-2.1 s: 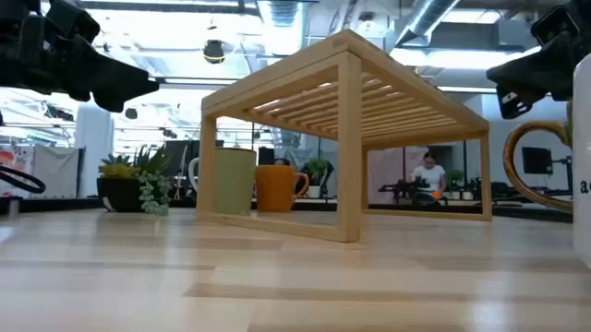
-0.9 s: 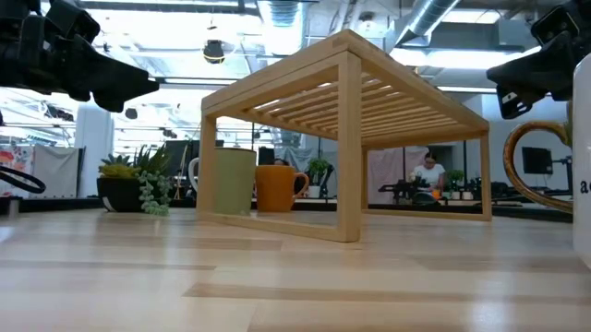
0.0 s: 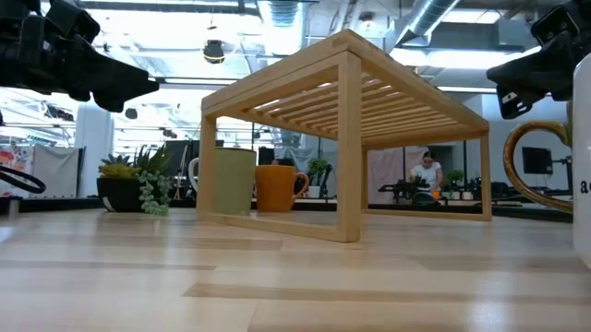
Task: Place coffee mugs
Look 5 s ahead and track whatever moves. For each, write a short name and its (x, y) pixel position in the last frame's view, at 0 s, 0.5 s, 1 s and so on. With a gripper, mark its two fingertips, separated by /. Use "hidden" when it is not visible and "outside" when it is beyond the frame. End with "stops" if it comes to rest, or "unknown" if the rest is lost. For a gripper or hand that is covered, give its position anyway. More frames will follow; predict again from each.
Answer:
robot's left gripper: (159, 88)/(150, 81) (159, 88)/(150, 81) (159, 88)/(150, 81) (154, 25)/(146, 5) (168, 2)/outside (203, 86)/(212, 74) (228, 123)/(240, 110) (216, 126)/(230, 122) (209, 156)/(224, 155) (212, 157)/(226, 156) (211, 163)/(224, 162)

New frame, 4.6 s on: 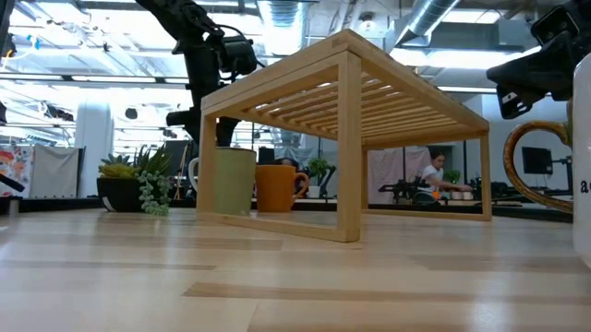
light green mug with white handle: (224, 182) (222, 172) (219, 161) (265, 70) (339, 49) hidden hidden hidden hidden hidden hidden
robot's left gripper: (212, 157)/(226, 156) (214, 162)/(225, 161) (213, 139)/(214, 139) (256, 45)/(256, 45) (331, 49)/(331, 49) (342, 74)/(343, 73) (343, 80)/(345, 79) (349, 76)/(351, 75) (347, 77)/(354, 72) (348, 68)/(358, 61) (328, 16)/(337, 7)

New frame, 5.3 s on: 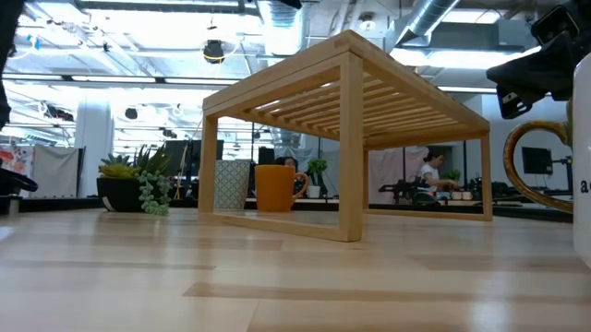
teal and brown glazed mug: (571, 168) (571, 168) (571, 168) (571, 168) (571, 168) (571, 168) (571, 168) hidden hidden hidden (429, 23)
robot's left gripper: (301, 5)/outside outside outside outside outside stops
robot's right gripper: (489, 83)/(486, 85) (489, 83)/(486, 85) outside outside outside outside outside outside outside (452, 9)/(455, 12) (437, 30)/(440, 32)

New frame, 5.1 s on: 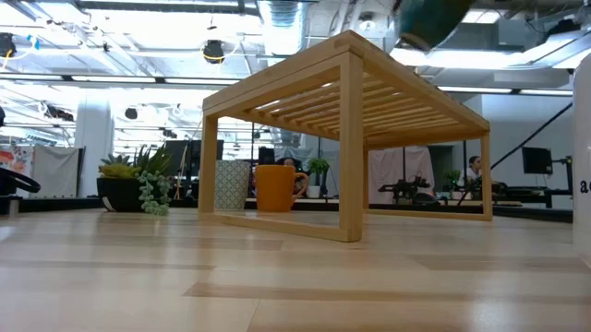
teal and brown glazed mug: (432, 15) (461, 50) (451, 69) (443, 75) (441, 76) (445, 78) stops
robot's right gripper: (453, 15)/(455, 18) (477, 60)/(481, 61) (464, 78)/(469, 80) (448, 83)/(459, 86) (445, 83)/(455, 86) (438, 67)/(448, 71) (421, 41)/(428, 47) (405, 26)/(411, 33) (399, 18)/(404, 25) (395, 14)/(400, 21) (405, 3)/(410, 10)

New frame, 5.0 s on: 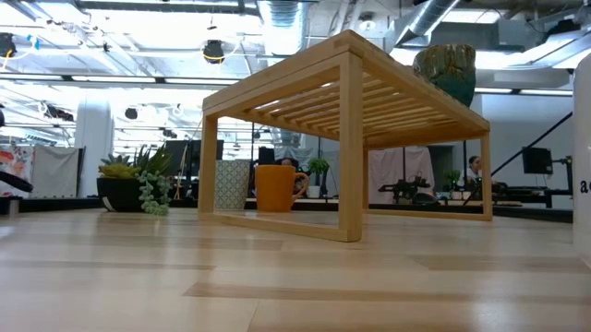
grey and white patterned mug: (228, 185) (228, 185) (228, 185) (228, 185) (227, 185) (227, 135) (255, 58) (316, 24) (362, 37) (386, 45) (391, 47)
robot's left gripper: outside (222, 121)/(228, 116) (231, 155)/(236, 153) (232, 163)/(236, 162) (228, 175)/(232, 175) (226, 152)/(226, 151) (254, 24)/(254, 24) outside (367, 10)/(367, 10) (389, 35)/(389, 34) (391, 34)/(392, 33)

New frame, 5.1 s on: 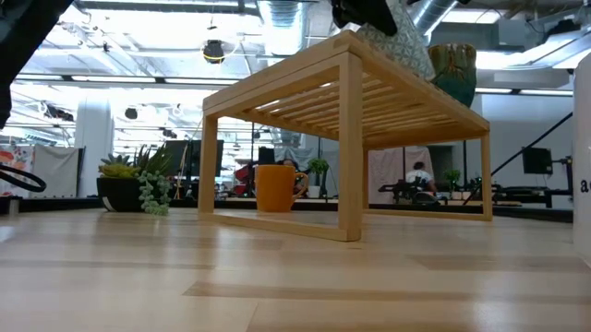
grey and white patterned mug: (391, 47) (393, 49) (396, 52) (421, 53) (430, 53) (430, 53) (430, 53) (430, 54) (427, 58) (422, 62) (421, 63)
robot's left gripper: (392, 33)/(393, 33) (392, 33)/(395, 27) (408, 15)/(412, 9) (416, 2)/outside outside outside outside outside outside outside outside
robot's right gripper: (398, 1)/(404, 9) (398, 1)/(404, 9) (398, 1)/(404, 9) (398, 1)/(404, 9) outside/(402, 7) outside outside (439, 30)/(439, 30) (418, 49)/(418, 49) (386, 44)/(387, 45) outside

